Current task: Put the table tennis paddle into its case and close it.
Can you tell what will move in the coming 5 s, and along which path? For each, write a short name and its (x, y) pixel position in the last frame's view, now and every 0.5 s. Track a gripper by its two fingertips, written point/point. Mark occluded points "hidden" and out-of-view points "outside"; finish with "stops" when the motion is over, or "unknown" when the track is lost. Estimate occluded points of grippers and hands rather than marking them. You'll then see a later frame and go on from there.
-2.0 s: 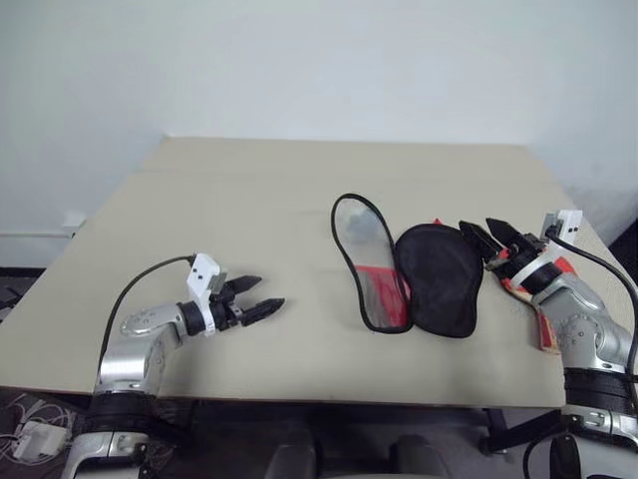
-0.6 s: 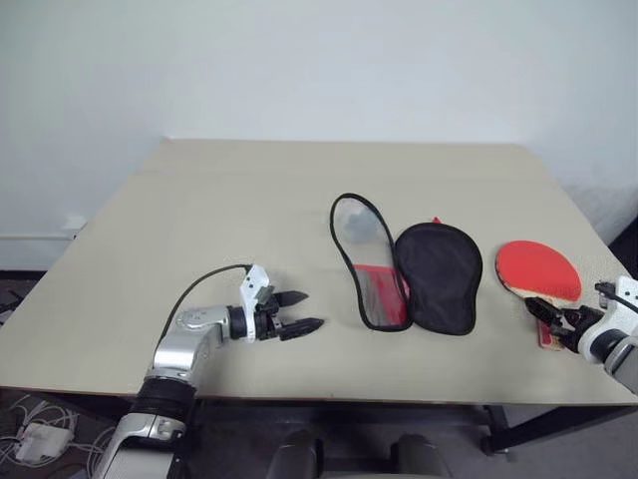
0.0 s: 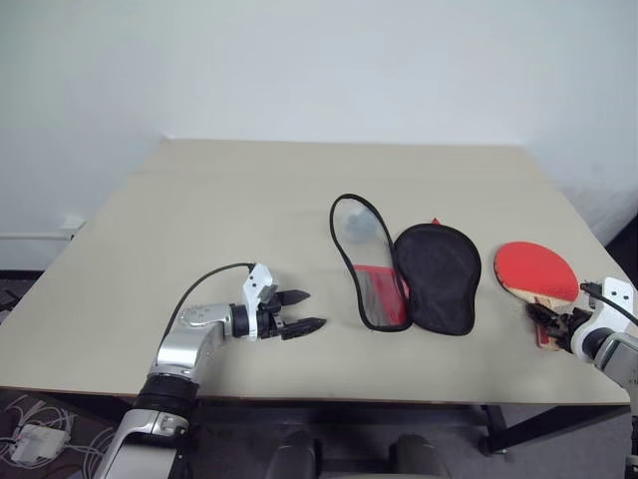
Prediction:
red table tennis paddle: (539, 285) (539, 269) (488, 235) (439, 240) (443, 262) (443, 264) stops
left gripper: (311, 294)/(327, 320) (310, 292)/(326, 317) (312, 289)/(328, 314) (318, 289)/(333, 314) (318, 289)/(334, 314) (319, 290)/(335, 315) (319, 290)/(335, 315) (318, 289)/(334, 314) (318, 289)/(334, 314) (318, 289)/(334, 314) (328, 265)/(347, 287)
right gripper: (526, 304)/(529, 313) (531, 292)/(536, 293) (479, 262)/(486, 258) (433, 267)/(440, 262) (435, 289)/(445, 285) (434, 287)/(446, 286) (427, 281)/(451, 286) (425, 286)/(454, 285) (430, 289)/(459, 285) (414, 284)/(457, 278) (458, 253)/(470, 255)

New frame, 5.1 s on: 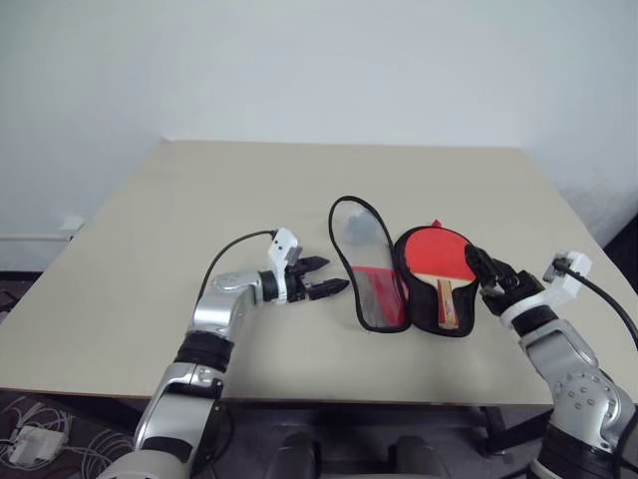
red table tennis paddle: (442, 268) (442, 268) (442, 268) (443, 268) (446, 267) (448, 272) (451, 296) (456, 321) stops
red and black zippered paddle case: (408, 271) (435, 268) (440, 278) (442, 279) (444, 279) (445, 284) (449, 308) (455, 335) stops
blue and white plush zipper charm: (360, 226) (360, 226) (360, 226) (362, 227) (362, 227) (364, 227) (381, 237) (399, 251) stops
left gripper: (330, 260)/(350, 281) (382, 244)/(404, 271) (381, 261)/(406, 273) (420, 286)/(425, 282) (435, 309)/(441, 306) (431, 323)/(435, 321) (433, 355)/(437, 352) (439, 394)/(445, 389) (419, 381)/(428, 375) (408, 319)/(423, 329) (437, 290)/(463, 319)
right gripper: (467, 246)/(473, 250) (500, 237)/(505, 244) (527, 243)/(531, 250) (515, 241)/(519, 248) (523, 240)/(527, 246) (528, 244)/(531, 251) (529, 241)/(532, 248) (528, 242)/(531, 249) (518, 241)/(522, 248) (514, 227)/(517, 234) (515, 211)/(518, 219)

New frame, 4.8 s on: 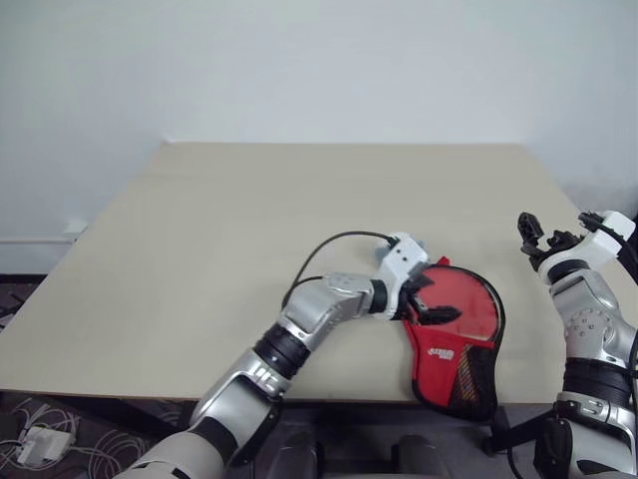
red table tennis paddle: (455, 324) (455, 324) (455, 324) (455, 324) (455, 324) (455, 324) (456, 324) (463, 327) (468, 330) (470, 333) (470, 337)
red and black zippered paddle case: (453, 339) (454, 338) (454, 338) (452, 338) (452, 338) (452, 338) (455, 338) (461, 342) (465, 345) (467, 349) (467, 353)
blue and white plush zipper charm: (397, 251) (399, 251) (399, 252) (394, 253) (395, 250) (418, 229) (489, 245) (543, 290) (567, 341) (563, 385) (549, 411)
left gripper: (435, 281)/(462, 312) (440, 303)/(464, 330) (441, 309)/(464, 334) (438, 309)/(461, 334) (437, 309)/(460, 334) (437, 309)/(460, 334) (439, 310)/(462, 335) (442, 313)/(465, 339) (443, 316)/(466, 343) (444, 319)/(466, 347) (443, 321)/(465, 350)
right gripper: (523, 213)/(526, 221) (503, 208)/(506, 217) (426, 217)/(431, 225) (393, 239)/(399, 245) (396, 241)/(401, 245) (421, 220)/(425, 225) (498, 235)/(500, 243) (557, 285)/(558, 292) (581, 339)/(583, 347) (574, 386)/(578, 395) (556, 416)/(562, 425)

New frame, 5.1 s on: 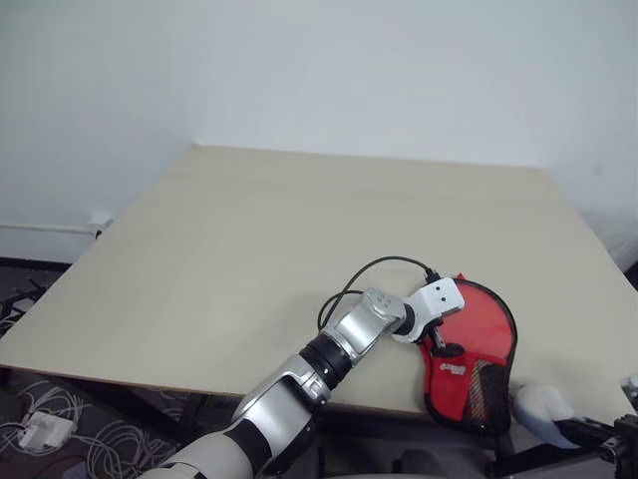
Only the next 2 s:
blue and white plush zipper charm: (547, 415) (539, 452) (518, 451) (489, 449) (461, 446)
left gripper: (443, 321)/(465, 350) (442, 320)/(463, 348) (437, 315)/(459, 343) (431, 307)/(455, 335) (426, 300)/(451, 328)
right gripper: (553, 422)/(559, 430) (548, 462)/(553, 470) (541, 441)/(551, 440) (531, 413)/(548, 401) (521, 385)/(544, 362)

